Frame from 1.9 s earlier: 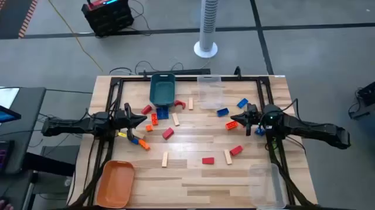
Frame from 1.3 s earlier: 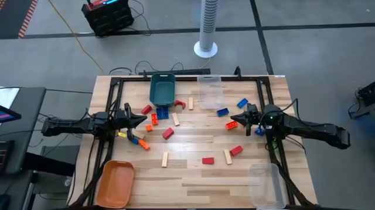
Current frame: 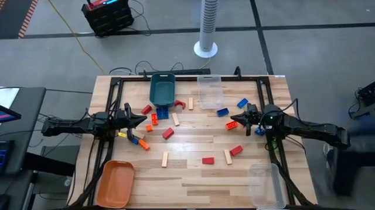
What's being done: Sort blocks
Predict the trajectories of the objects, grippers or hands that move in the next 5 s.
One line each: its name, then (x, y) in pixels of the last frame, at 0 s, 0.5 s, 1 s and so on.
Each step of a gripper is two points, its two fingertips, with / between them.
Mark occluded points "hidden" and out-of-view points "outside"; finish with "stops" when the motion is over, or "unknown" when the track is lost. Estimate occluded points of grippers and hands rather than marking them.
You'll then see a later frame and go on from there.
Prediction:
robot's left gripper: (148, 119)/(148, 119) (148, 119)/(148, 119) (148, 119)/(148, 119) (148, 119)/(148, 119) (146, 115)/(146, 115) (146, 113)/(146, 113) (144, 109)/(144, 109) (139, 104)/(139, 104) (143, 104)/(145, 105) (141, 105)/(145, 108) (140, 106)/(143, 109)
robot's right gripper: (231, 118)/(231, 118) (231, 118)/(231, 118) (231, 118)/(231, 118) (231, 118)/(231, 118) (232, 111)/(232, 111) (233, 109)/(233, 109) (233, 106)/(233, 106) (229, 121)/(229, 119) (233, 133)/(233, 124) (232, 134)/(229, 124) (231, 132)/(229, 122)

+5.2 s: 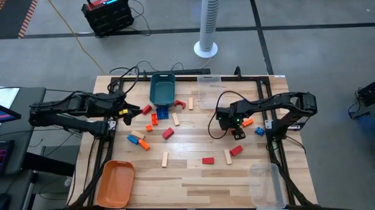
red-orange studded brick: (231, 126) (226, 122) (204, 101) (206, 95) (208, 99) stops
robot's left gripper: (140, 108)/(143, 111) (140, 108)/(143, 111) (141, 108)/(143, 111) (141, 110)/(143, 112) (141, 110)/(143, 112) (141, 112)/(143, 115) (142, 111)/(144, 114) (143, 114)/(146, 117) stops
robot's right gripper: (234, 133)/(231, 124) (228, 128)/(227, 127) (204, 103)/(204, 102) (205, 98)/(205, 96) (209, 103)/(210, 98) (219, 96)/(221, 90) (233, 115)/(235, 109) (245, 126)/(244, 118) (248, 126)/(247, 118) (237, 123)/(237, 122) (211, 100)/(211, 98)

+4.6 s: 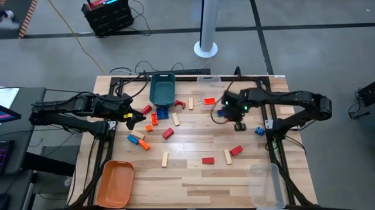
blue studded brick: hidden hidden hidden (243, 103) hidden (243, 103) (242, 103) (242, 103) hidden hidden (216, 96)
robot's left gripper: (144, 114)/(146, 117) (144, 113)/(146, 117) (144, 113)/(146, 117) (144, 114)/(146, 117) (144, 115)/(146, 118) (144, 115)/(146, 118) (143, 115)/(146, 118) (144, 115)/(146, 118) (144, 116)/(146, 119) (144, 116)/(146, 119) (161, 115)/(163, 119)
robot's right gripper: (229, 120)/(229, 119) (209, 100)/(209, 98) (210, 102)/(210, 100) (217, 100)/(217, 94) (239, 106)/(239, 99) (243, 106)/(241, 99) (244, 108)/(241, 101) (245, 108)/(242, 101) (244, 108)/(243, 106) (242, 106)/(242, 103) (216, 101)/(216, 98)

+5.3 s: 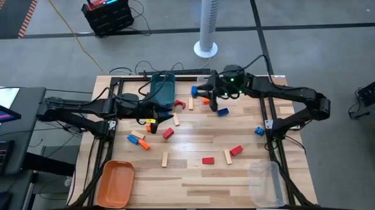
blue studded brick: (195, 92) (187, 92) (186, 93) (187, 94) (183, 90) (171, 81) (167, 90) (167, 93) (167, 96) stops
robot's left gripper: (173, 109)/(174, 114) (179, 95)/(182, 104) (193, 94)/(196, 106) (194, 95)/(196, 103) (190, 92)/(191, 96) (169, 86)/(172, 88) (164, 92)/(168, 93) (162, 97)/(166, 99) (163, 90)/(169, 93) (165, 82)/(171, 87) (173, 94)/(177, 102)
robot's right gripper: (195, 94)/(195, 91) (189, 94)/(189, 91) (189, 95)/(188, 92) (189, 97)/(188, 93) (193, 95)/(192, 86) (206, 92)/(208, 83) (204, 100)/(206, 91) (204, 100)/(206, 91) (204, 101)/(206, 92) (207, 100)/(210, 93) (214, 117)/(218, 109)

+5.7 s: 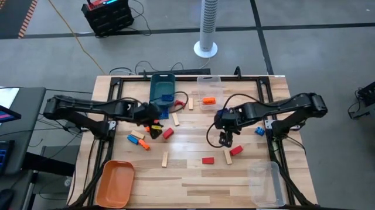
red rectangular block: (236, 151) (236, 151) (236, 151) hidden (214, 133) (193, 113) (187, 108) (187, 108) (177, 110) (149, 122) (128, 158)
robot's left gripper: (159, 120)/(163, 127) (158, 130)/(162, 136) (155, 131)/(160, 137) (154, 133)/(159, 139) (164, 123)/(167, 129) (184, 116)/(186, 124) (194, 112)/(196, 122) (195, 105)/(197, 113) (190, 109)/(191, 114) (150, 128)/(151, 132) (121, 169)/(124, 173)
robot's right gripper: (221, 136)/(224, 127) (239, 153)/(236, 143) (240, 156)/(236, 147) (237, 154)/(235, 149) (216, 136)/(215, 133) (190, 118)/(190, 114) (186, 112)/(185, 108) (185, 112)/(185, 108) (189, 114)/(189, 104) (207, 100)/(209, 90) (202, 97)/(205, 88)

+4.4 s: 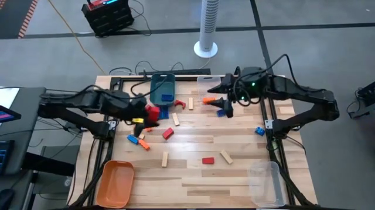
red rectangular block: (154, 114) (129, 155) (121, 173) stops
orange studded brick: (144, 145) (144, 145) (144, 145) (144, 145) (144, 145) (144, 145) (144, 145) hidden hidden hidden (190, 95)
robot's left gripper: (158, 122)/(159, 125) (126, 163)/(128, 167) (117, 181)/(120, 184) (116, 181)/(121, 183) (117, 183)/(123, 185) (136, 146)/(141, 151) (146, 140)/(143, 147) (145, 143)/(141, 149) (148, 142)/(146, 145) (177, 107)/(178, 110) (193, 96)/(193, 99)
robot's right gripper: (207, 102)/(208, 92) (204, 97)/(206, 88) (197, 99)/(200, 90) (198, 99)/(200, 90) (198, 99)/(200, 90) (197, 103)/(199, 93) (197, 103)/(199, 94) (197, 103)/(199, 94) (201, 103)/(204, 94) (213, 104)/(216, 95) (195, 94)/(197, 84)

